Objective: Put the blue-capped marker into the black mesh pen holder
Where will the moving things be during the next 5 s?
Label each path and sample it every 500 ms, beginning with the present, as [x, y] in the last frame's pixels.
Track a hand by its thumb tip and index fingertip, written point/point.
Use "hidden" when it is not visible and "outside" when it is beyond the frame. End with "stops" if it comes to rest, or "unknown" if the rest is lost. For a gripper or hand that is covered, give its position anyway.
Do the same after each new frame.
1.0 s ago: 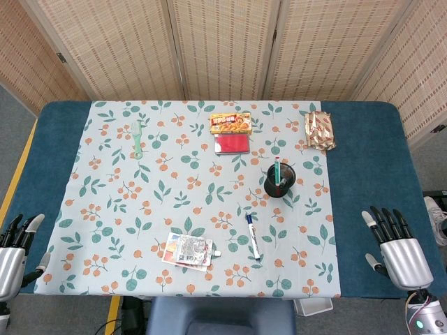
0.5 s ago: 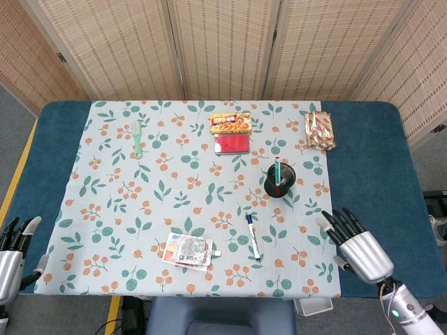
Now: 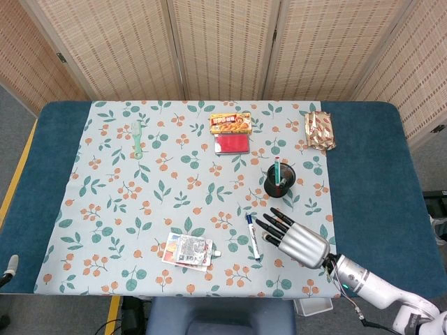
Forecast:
blue-capped white marker: [253, 237] [253, 237] [253, 237] [253, 237] [253, 237] [261, 233] [266, 224] [273, 191] [287, 179] [287, 181] [282, 174]
left robot hand: [15, 256]/[4, 221] [6, 257]/[0, 225] [3, 257]/[0, 226] [3, 258]/[0, 227] [2, 259]/[0, 227] [3, 259]/[0, 228] [9, 257]/[0, 225] stops
right robot hand: [277, 249]/[264, 234] [260, 251]/[247, 244] [259, 250]/[244, 248] [258, 249]/[244, 249] [257, 247]/[248, 247] [264, 242]/[255, 242] [267, 225]/[263, 220] [271, 189]/[274, 181] [284, 176]/[290, 169] [283, 178]/[289, 170] [303, 185]/[309, 143]

